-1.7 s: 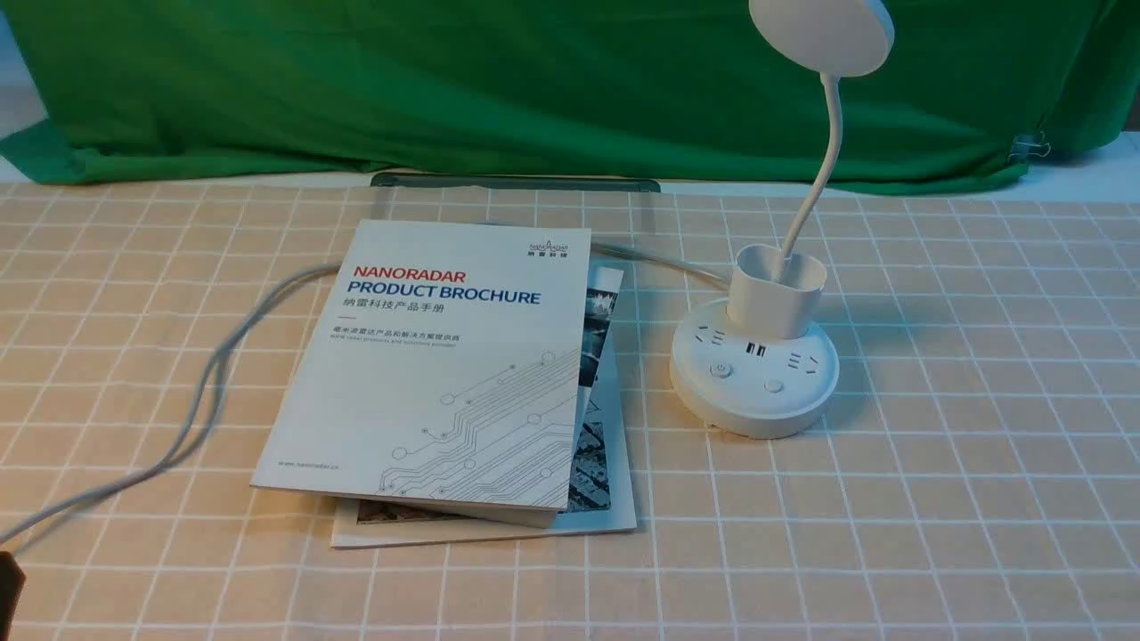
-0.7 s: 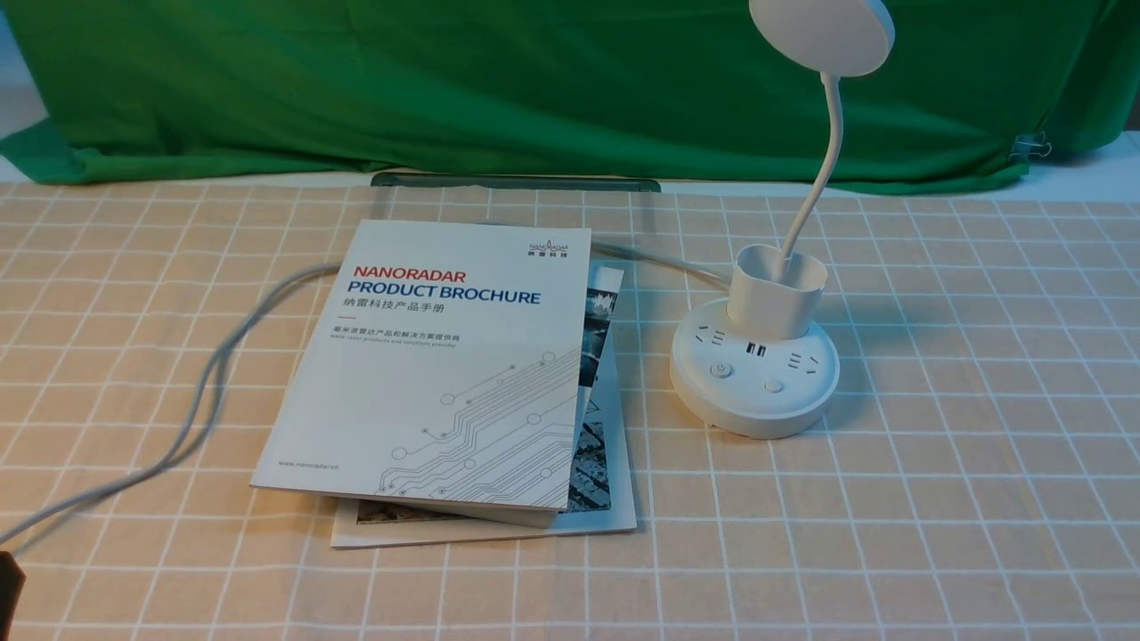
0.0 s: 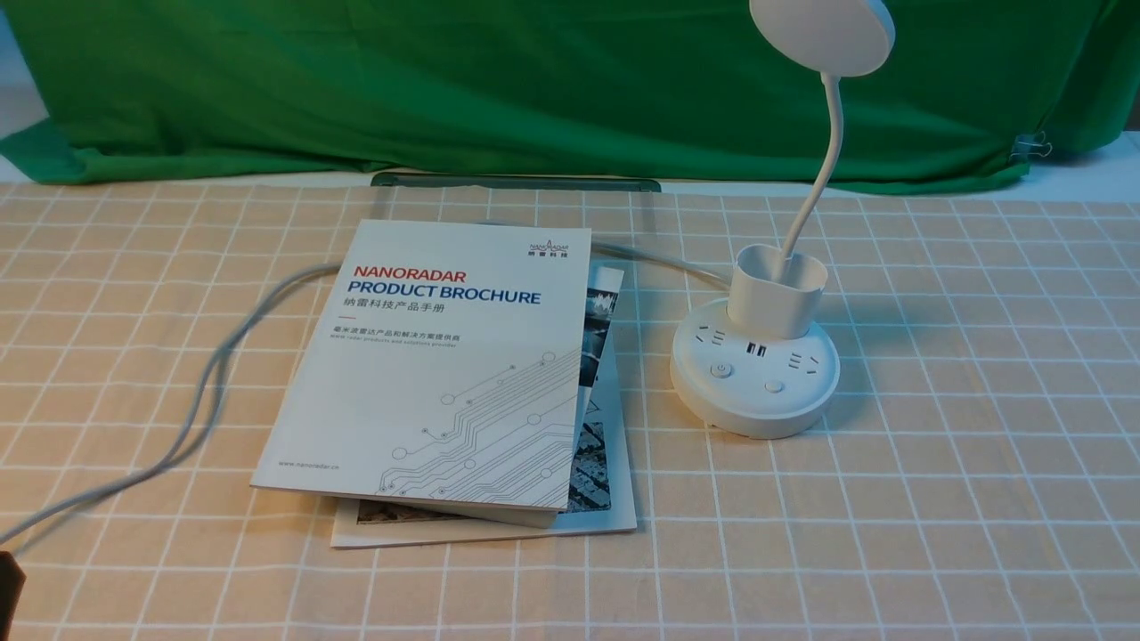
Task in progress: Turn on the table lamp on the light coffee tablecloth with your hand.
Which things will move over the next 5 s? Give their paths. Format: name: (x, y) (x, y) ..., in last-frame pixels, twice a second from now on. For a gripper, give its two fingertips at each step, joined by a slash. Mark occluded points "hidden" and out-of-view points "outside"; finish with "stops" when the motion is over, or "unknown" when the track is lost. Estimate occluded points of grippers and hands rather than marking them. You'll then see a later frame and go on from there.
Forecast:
robot's right gripper: outside outside outside outside (876, 361)/(878, 359) (785, 377)/(788, 374) (777, 359)/(779, 357) (773, 378)/(776, 376) (768, 367)/(771, 365) stops

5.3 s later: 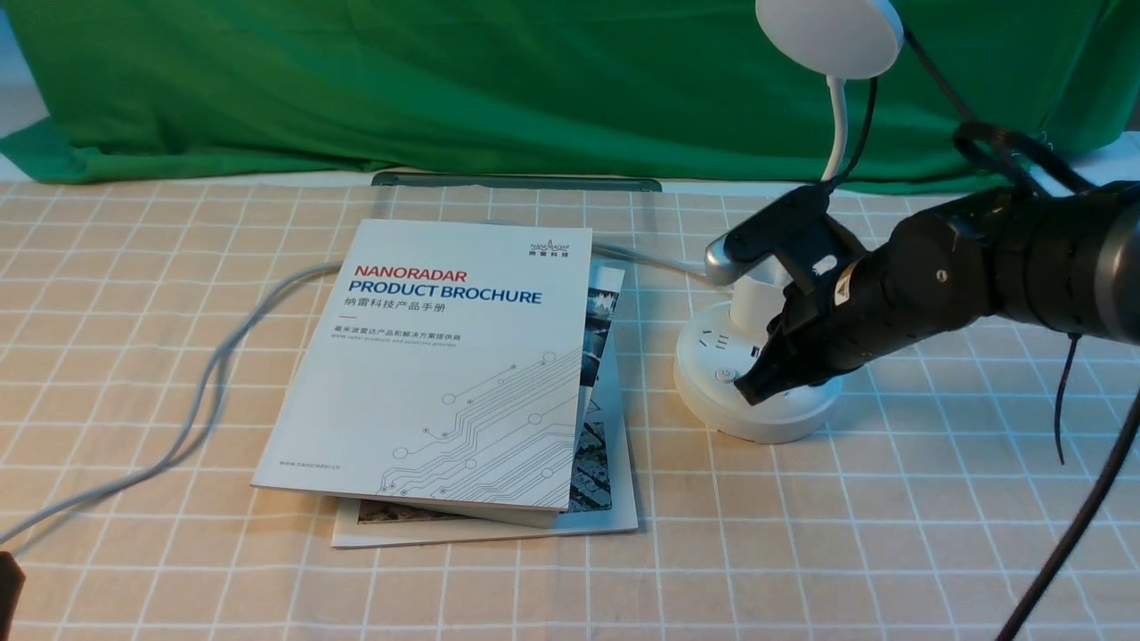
robot's right gripper: (774, 354)/(777, 352) (780, 371)/(783, 369) (778, 381)/(781, 379) (788, 373)/(791, 370) (784, 363)/(787, 361) (784, 363)/(787, 361) (782, 376)/(785, 374) (781, 375)/(784, 373) (763, 379)/(766, 377) (774, 373)/(777, 370) (768, 382)/(771, 380)

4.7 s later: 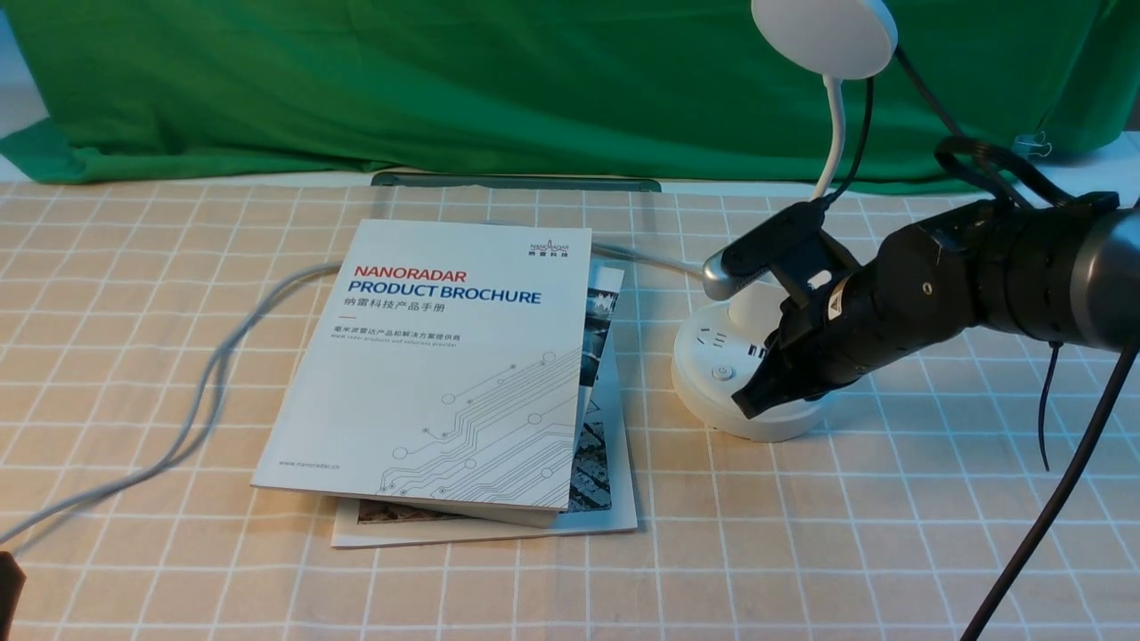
robot's right gripper: (772, 376)/(775, 373) (769, 373)/(772, 370) (786, 345)/(789, 343) (937, 335)/(941, 333) outside outside outside outside outside stops

